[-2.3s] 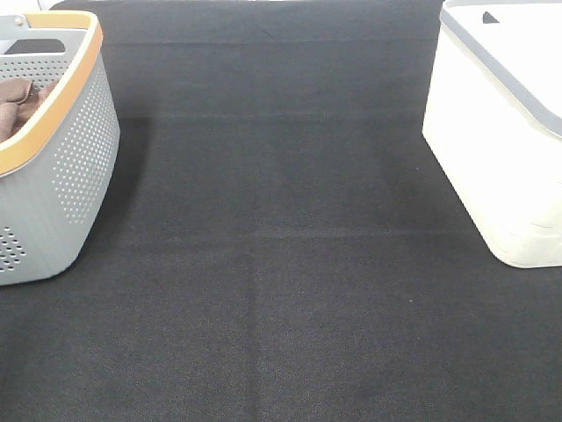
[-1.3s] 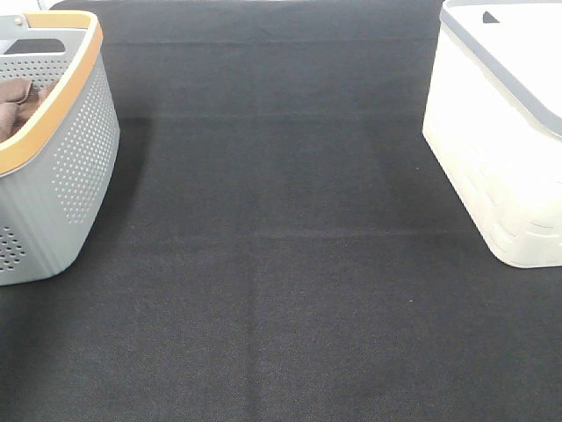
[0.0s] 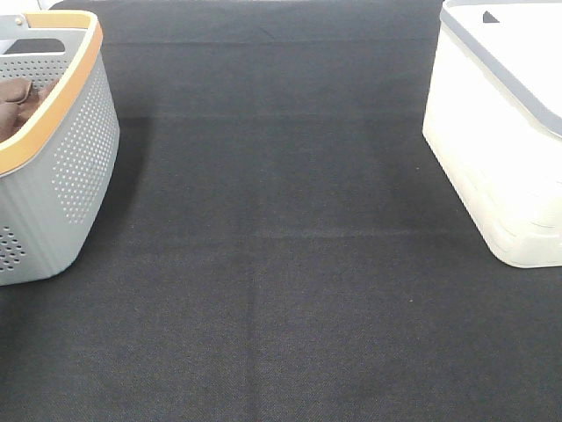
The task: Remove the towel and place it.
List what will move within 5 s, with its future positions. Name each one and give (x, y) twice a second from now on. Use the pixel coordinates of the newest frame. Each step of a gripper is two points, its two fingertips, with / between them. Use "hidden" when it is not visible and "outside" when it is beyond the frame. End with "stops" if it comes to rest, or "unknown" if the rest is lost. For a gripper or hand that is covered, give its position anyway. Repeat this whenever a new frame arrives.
brown towel: (5, 120) (5, 120) (5, 120) (5, 120) (5, 119) (5, 117) (4, 116) hidden hidden (71, 48) (211, 82)

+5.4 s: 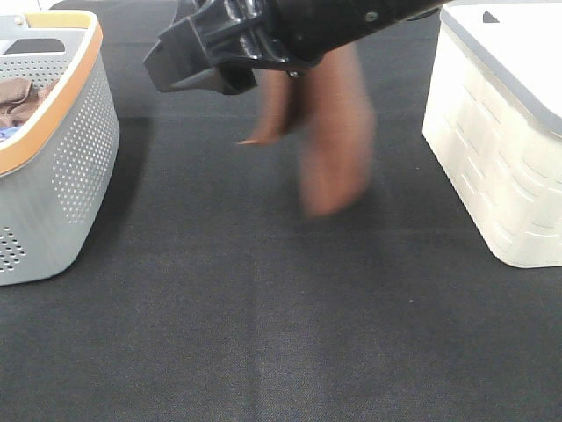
brown towel: (323, 110) (285, 110) (267, 112) (291, 108) (278, 107) (288, 110) (271, 107) (279, 113) (272, 111) (256, 108) (265, 116)
right gripper: (234, 88)/(189, 16) (231, 89)/(189, 17) (235, 101)/(197, 30) (271, 167)/(242, 102) (258, 143)/(237, 74) (237, 116)/(220, 44) (224, 133)/(209, 66) (217, 147)/(203, 83) (213, 149)/(202, 87) (209, 151)/(202, 90) (239, 148)/(234, 93)

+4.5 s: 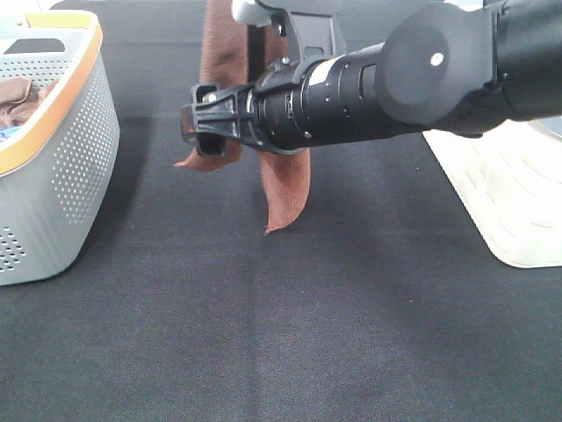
brown towel: (255, 107) (264, 117) (249, 126) (221, 115) (249, 141) (291, 95) (294, 37) (300, 88) (300, 127) (299, 162) (295, 188)
left gripper: outside outside outside outside outside outside outside (188, 55)/(193, 55) (177, 116)/(183, 116) (164, 183)/(171, 183) (157, 225)/(165, 225)
right gripper: (209, 151)/(202, 91) (240, 149)/(235, 97) (253, 163)/(251, 149) (261, 185)/(261, 176) (339, 162)/(337, 153) outside outside (386, 70)/(393, 71) (389, 128)/(395, 129) (389, 188)/(395, 188) (392, 230)/(420, 224)

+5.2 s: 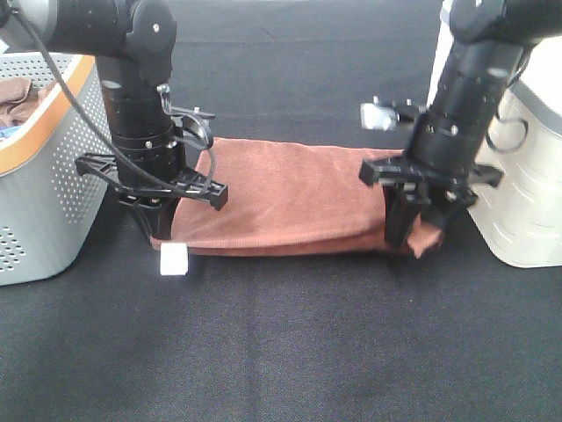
brown towel: (294, 199) (297, 235) stops
left gripper: (155, 242)/(162, 242) (136, 241)/(196, 257) (102, 147)/(170, 163) (68, 52)/(145, 68) (9, 80)/(74, 90) outside outside outside outside outside outside
right gripper: (393, 246)/(430, 237) (387, 256)/(446, 253) (410, 188)/(473, 187) (433, 119)/(500, 120) (519, 116)/(553, 119) outside outside outside outside outside outside

